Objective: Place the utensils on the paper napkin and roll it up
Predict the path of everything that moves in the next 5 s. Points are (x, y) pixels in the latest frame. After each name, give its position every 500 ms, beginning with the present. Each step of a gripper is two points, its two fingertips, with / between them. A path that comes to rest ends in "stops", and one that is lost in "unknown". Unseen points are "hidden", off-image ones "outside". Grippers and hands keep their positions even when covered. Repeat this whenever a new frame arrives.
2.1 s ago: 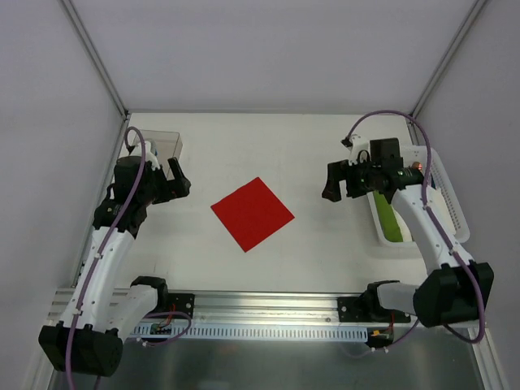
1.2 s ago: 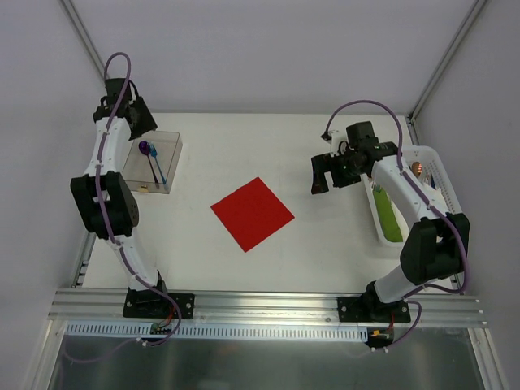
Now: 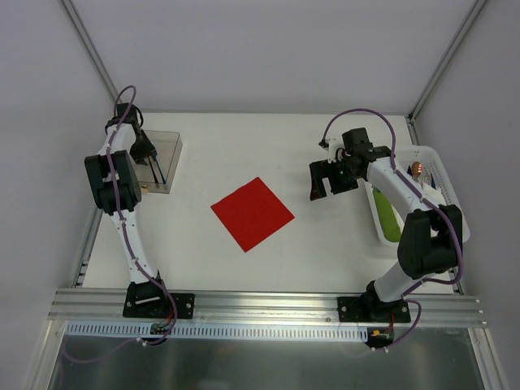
purple spoon: (149, 159) (151, 161) (176, 169) (221, 184) (257, 200) (257, 201) (255, 197) stops
robot's left gripper: (147, 163)/(153, 160) (149, 161)/(150, 161) (141, 142)/(142, 142) (211, 144)/(212, 143) (259, 197)/(259, 197) (258, 202)/(259, 202) (256, 194)/(256, 194) (257, 195)/(258, 195) (257, 196)/(260, 196) (250, 190)/(265, 190) (171, 129)/(180, 125)
robot's right gripper: (311, 198)/(333, 193) (311, 199)/(332, 194) (310, 199)/(331, 194) (318, 195)/(339, 193) (326, 194)/(346, 194) stops

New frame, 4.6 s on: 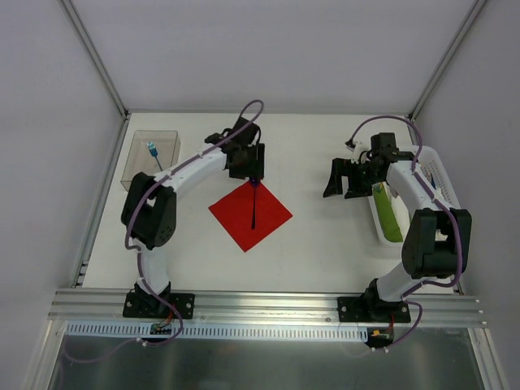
blue fork: (158, 162) (158, 162) (158, 162) (157, 162) (153, 150) (179, 138) (227, 174) (241, 195) (243, 197) (246, 198) (248, 198)
robot's left gripper: (245, 177)/(261, 177) (146, 130)/(153, 126) (151, 155)/(158, 150) (155, 163)/(161, 159) (156, 160)/(157, 159) (158, 111)/(159, 110) (239, 187)/(240, 187) (244, 190)/(245, 190) (246, 193)/(246, 193) stops

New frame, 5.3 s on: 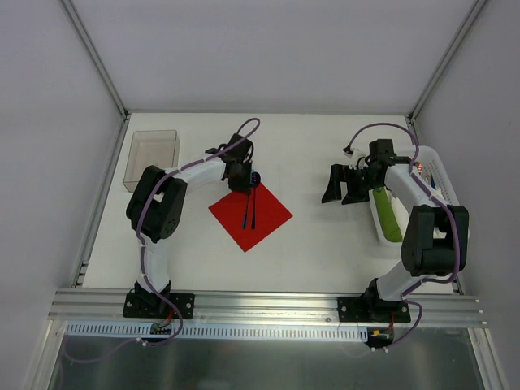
robot's left gripper: (250, 193)/(251, 193) (251, 192)/(252, 192) (248, 192)/(255, 192) (216, 153)/(228, 149) (188, 167)/(201, 160) (187, 172)/(200, 164) (187, 173)/(200, 166) (183, 173)/(196, 165) (182, 173)/(196, 166) (178, 178)/(197, 168) (177, 188)/(198, 181)
robot's right gripper: (323, 201)/(342, 202) (322, 201)/(341, 203) (322, 201)/(341, 203) (298, 213)/(314, 202) (253, 238)/(259, 221) (245, 247)/(249, 232) (242, 253)/(244, 238) (243, 254)/(244, 242) (243, 249)/(243, 249) (243, 243)/(243, 243) (244, 232)/(244, 232)

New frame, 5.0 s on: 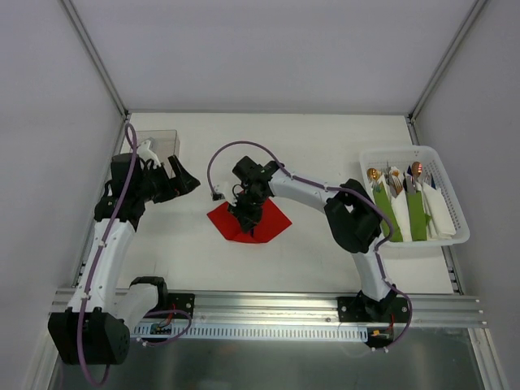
red paper napkin: (249, 214) (247, 213) (248, 212) (249, 211) (249, 209) (250, 208) (251, 207) (254, 207) (259, 205) stops
robot's left gripper: (177, 188)/(198, 181) (187, 204)/(202, 201) (207, 214)/(213, 212) (224, 219)/(228, 216) (233, 218)/(235, 217) (236, 221)/(237, 220) (236, 222)/(237, 222) (240, 222)/(240, 222) (254, 223)/(254, 222) stops
robot's right gripper: (244, 232)/(244, 232) (245, 222)/(245, 222) (247, 224)/(247, 224) (248, 217)/(248, 217) (247, 216)/(247, 216) (247, 214)/(247, 214) (247, 215)/(248, 212) (277, 183)/(285, 178) (279, 207)/(286, 208) (265, 210)/(265, 210) (266, 221)/(266, 221)

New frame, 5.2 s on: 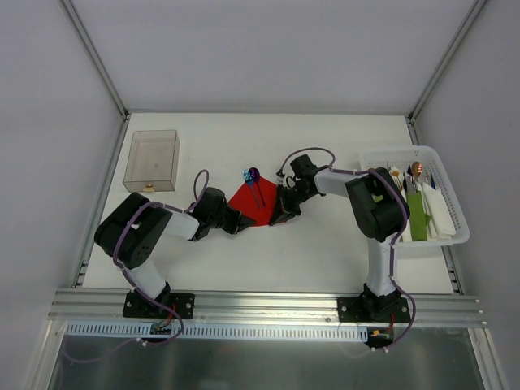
robot's right gripper: (270, 223)/(270, 223) (279, 220)/(279, 220) (281, 221)/(281, 221) (279, 220)/(279, 220) (263, 216)/(263, 216) (270, 222)/(270, 222) stops

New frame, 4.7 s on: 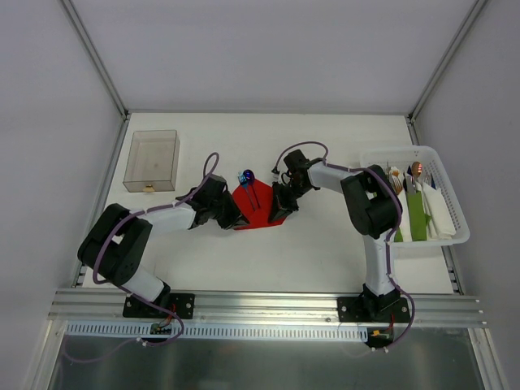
robot's left gripper: (248, 223)/(249, 222) (246, 227)/(247, 227) (232, 233)/(233, 233) (244, 190)/(246, 189) (242, 188)/(243, 188) (239, 196)/(240, 196) (243, 193)/(244, 192) (242, 194)/(246, 192) (242, 194)/(248, 191) (239, 190)/(249, 186) (255, 204)/(256, 204)

